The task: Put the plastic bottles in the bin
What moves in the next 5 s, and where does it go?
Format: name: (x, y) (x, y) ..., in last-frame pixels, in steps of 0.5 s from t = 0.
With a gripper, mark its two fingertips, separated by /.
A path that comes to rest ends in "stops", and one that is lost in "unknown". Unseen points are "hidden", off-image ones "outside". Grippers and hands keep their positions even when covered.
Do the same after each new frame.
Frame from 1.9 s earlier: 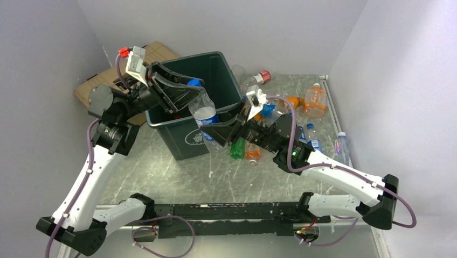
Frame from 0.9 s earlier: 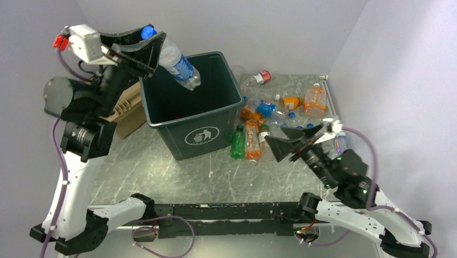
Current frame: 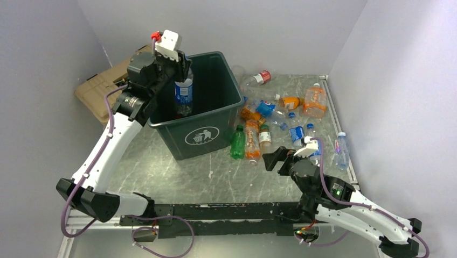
clear bottle with blue label and cap: (184, 90) (183, 109) (186, 115) stops
Starbucks bottle with green cap: (265, 138) (265, 138) (265, 138) (265, 138) (265, 138) (265, 138) (268, 133) (271, 126) (274, 117) (263, 110) (239, 109)
robot's left gripper: (182, 58)/(190, 61) (174, 58)/(195, 64) (151, 82)/(170, 84) (145, 106)/(162, 106) (149, 111)/(164, 112) (149, 111)/(164, 112) (148, 113)/(163, 114) (148, 115)/(163, 117) (151, 107)/(166, 108) (181, 82)/(193, 89) (198, 79)/(206, 86)
robot's right gripper: (264, 154)/(283, 156) (269, 150)/(288, 153) (269, 142)/(287, 148) (266, 140)/(280, 149) (262, 143)/(277, 150) (259, 144)/(273, 149) (260, 147)/(271, 151) (262, 148)/(271, 151) (273, 124)/(284, 124) (265, 131)/(271, 123) (238, 124)/(242, 115)

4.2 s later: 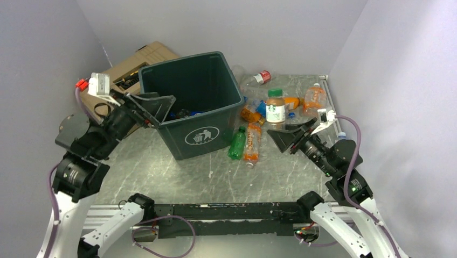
Starbucks bottle with green cap: (276, 111) (252, 110) (228, 112) (215, 115) (209, 116) (205, 116) (196, 107) (179, 81) (182, 74) (182, 78) (183, 90)
robot's left gripper: (158, 94)/(174, 96) (194, 79)/(203, 84) (198, 78)/(205, 88) (198, 81)/(203, 92) (203, 87)/(205, 94) (204, 89)/(205, 95) (193, 85)/(196, 90) (159, 51)/(168, 57) (175, 50)/(185, 53) (166, 50)/(176, 51) (174, 65)/(183, 65)
robot's right gripper: (269, 129)/(277, 125) (257, 124)/(261, 115) (228, 124)/(233, 114) (212, 133)/(217, 123) (207, 130)/(212, 120) (205, 132)/(210, 121) (207, 131)/(219, 112) (268, 132)/(284, 121) (259, 146)/(281, 146) (263, 153)/(283, 157) (262, 152)/(281, 157)

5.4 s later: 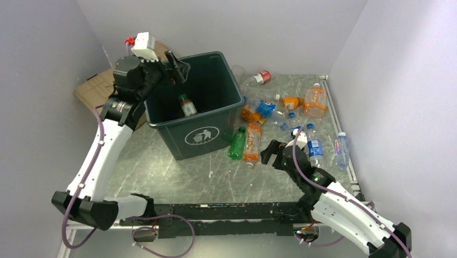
Starbucks bottle with green cap: (188, 107) (186, 110) (185, 113) stops
crushed bottle with orange label: (251, 144) (251, 144) (251, 144) (251, 144) (253, 145) (254, 146) (258, 143) (264, 137) (268, 125) (270, 110) (260, 98)
robot's left gripper: (167, 66)/(188, 65) (125, 86)/(146, 77) (118, 111)/(136, 98) (136, 113)/(153, 104) (139, 112)/(156, 104) (138, 112)/(155, 105) (136, 113)/(153, 106) (135, 113)/(152, 107) (134, 112)/(151, 106) stops
robot's right gripper: (262, 152)/(281, 156) (260, 150)/(279, 154) (251, 142)/(268, 148) (248, 147)/(264, 152) (244, 150)/(260, 153) (247, 152)/(260, 154) (252, 151)/(265, 152) (258, 145)/(271, 147) (262, 135)/(275, 136) (264, 120)/(277, 119) (255, 112)/(266, 109)

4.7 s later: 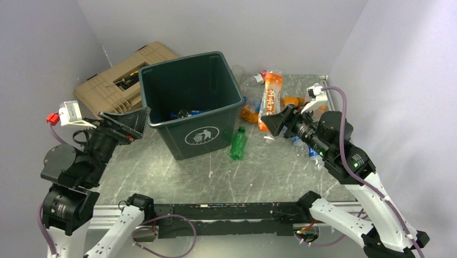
crushed bottle with orange label: (271, 104) (250, 91) (228, 92) (221, 96) (223, 102) (220, 108) (205, 112) (193, 111) (181, 85) (171, 54) (169, 63)
robot's left gripper: (132, 111)/(148, 106) (131, 108)/(147, 105) (139, 102)/(156, 104) (152, 95)/(166, 104) (185, 86)/(191, 96) (190, 81)/(198, 88) (189, 87)/(201, 92) (195, 92)/(197, 92) (182, 75)/(185, 76) (162, 34)/(166, 34) (161, 42)/(165, 42)
robot's right gripper: (263, 117)/(275, 115) (245, 104)/(255, 101) (222, 101)/(230, 96) (222, 112)/(229, 102) (227, 122)/(234, 111) (215, 125)/(226, 115) (200, 131)/(214, 119) (198, 131)/(211, 120) (222, 139)/(241, 121) (236, 166)/(253, 153) (240, 161)/(260, 155)

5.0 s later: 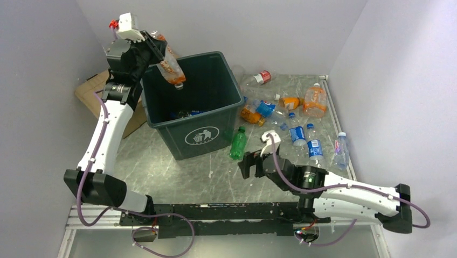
crushed bottle with orange label: (168, 61) (188, 112) hidden hidden hidden hidden hidden hidden hidden hidden hidden
green plastic bottle: (239, 144) (239, 144) (239, 144) (239, 144) (240, 145) (241, 146) (250, 144) (263, 131) (255, 122) (239, 118) (233, 117)
robot's left gripper: (161, 42)/(165, 42) (150, 54)/(170, 50) (147, 109)/(160, 105) (150, 118)/(162, 114) (148, 121)/(161, 118) (148, 123)/(161, 120) (148, 122)/(161, 119) (172, 77)/(182, 78) (222, 77)/(233, 87) (225, 79)/(234, 90) (230, 84)/(235, 91)
robot's right gripper: (239, 162)/(260, 155) (255, 146)/(276, 146) (247, 153)/(264, 156) (239, 138)/(255, 145) (234, 141)/(249, 147) (233, 145)/(244, 149) (247, 152)/(257, 153) (263, 134)/(274, 131) (251, 127)/(261, 119) (229, 129)/(238, 118) (230, 124)/(240, 112)

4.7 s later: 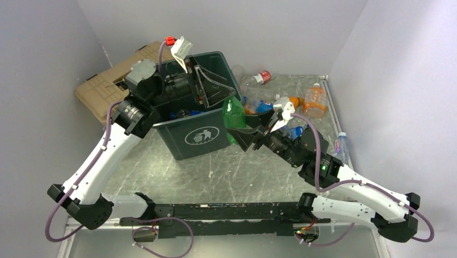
green plastic bottle: (234, 118) (233, 116) (232, 114) (226, 111) (199, 82) (181, 65) (187, 82) (194, 98) (192, 109) (191, 113) (191, 113)
robot's left gripper: (227, 81)/(234, 91) (232, 86)/(236, 91) (235, 89)/(236, 91) (226, 87)/(229, 90) (184, 52)/(191, 55) (189, 44)/(196, 48) (185, 57)/(192, 58) (186, 57)/(208, 59) (155, 78)/(178, 83) (147, 100)/(169, 106) (135, 114)/(157, 122)
robot's right gripper: (228, 127)/(238, 116) (229, 123)/(239, 112) (225, 124)/(236, 113) (222, 127)/(239, 111) (261, 127)/(277, 112) (253, 144)/(275, 141) (253, 150)/(273, 151) (257, 143)/(277, 148) (264, 137)/(285, 144) (290, 120)/(307, 133) (292, 128)/(308, 141)

